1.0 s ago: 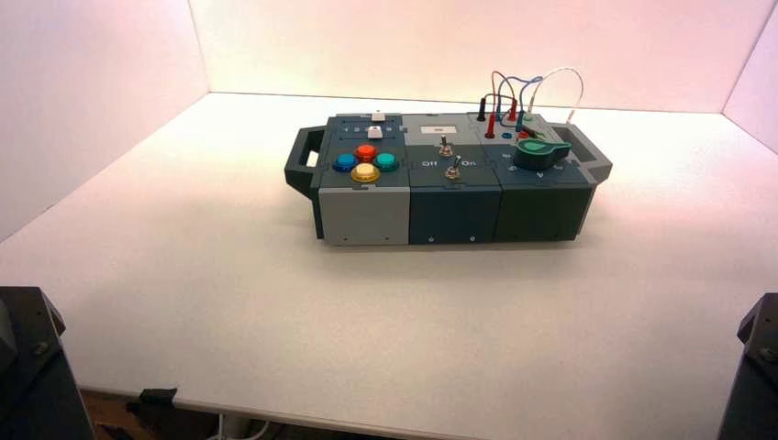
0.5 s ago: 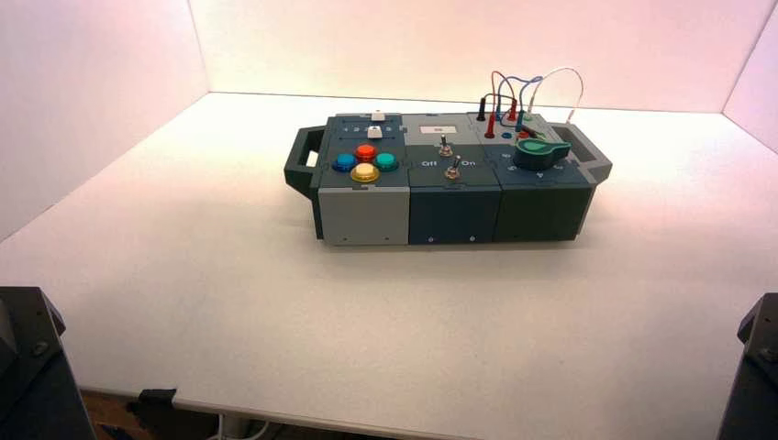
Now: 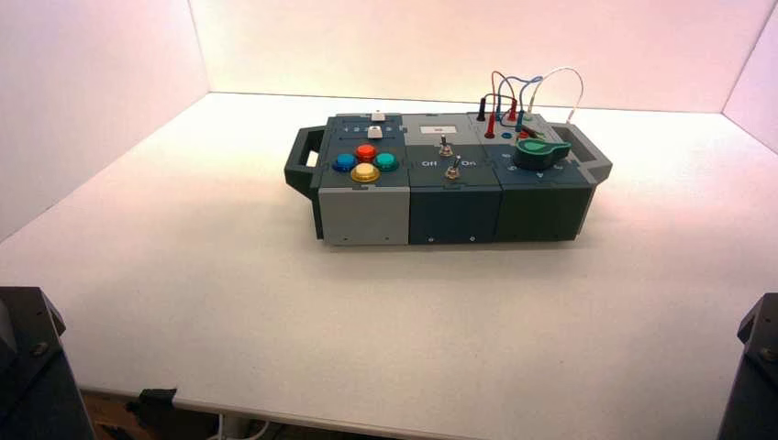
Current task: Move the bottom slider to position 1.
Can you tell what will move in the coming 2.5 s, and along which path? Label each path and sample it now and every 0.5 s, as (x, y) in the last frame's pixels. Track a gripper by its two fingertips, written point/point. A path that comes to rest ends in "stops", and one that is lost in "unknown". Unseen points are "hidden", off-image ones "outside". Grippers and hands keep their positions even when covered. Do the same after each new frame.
white slider knob: (374, 132) (374, 132) (374, 132) (374, 132) (372, 132) (357, 132)
robot's left gripper: outside (374, 54)/(374, 54) (393, 95)/(393, 95) (400, 112)/(400, 112) (394, 120)/(394, 120) (382, 122)/(382, 122)

